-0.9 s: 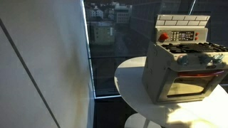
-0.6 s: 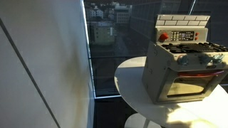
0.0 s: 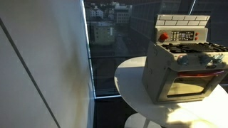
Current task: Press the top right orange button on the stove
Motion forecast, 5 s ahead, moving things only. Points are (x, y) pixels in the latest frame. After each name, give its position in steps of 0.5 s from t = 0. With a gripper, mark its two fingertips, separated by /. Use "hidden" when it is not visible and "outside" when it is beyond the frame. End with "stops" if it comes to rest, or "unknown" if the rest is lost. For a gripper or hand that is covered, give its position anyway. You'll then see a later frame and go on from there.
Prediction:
black robot gripper: outside outside outside outside (222, 31)/(227, 32) (219, 32)/(227, 33) (216, 34)/(227, 34) (211, 33)/(227, 33) (207, 33)/(223, 33) (203, 34)/(219, 33) (201, 34)/(216, 34)

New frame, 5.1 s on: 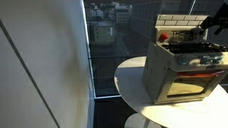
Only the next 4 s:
black robot gripper: (200, 34)/(216, 34) (199, 34)/(215, 34) (199, 34)/(214, 34) (198, 34)/(213, 34) (197, 34)/(213, 34) (197, 34)/(212, 34) (200, 33)/(216, 33) (205, 33)/(221, 33) (211, 32)/(226, 32)

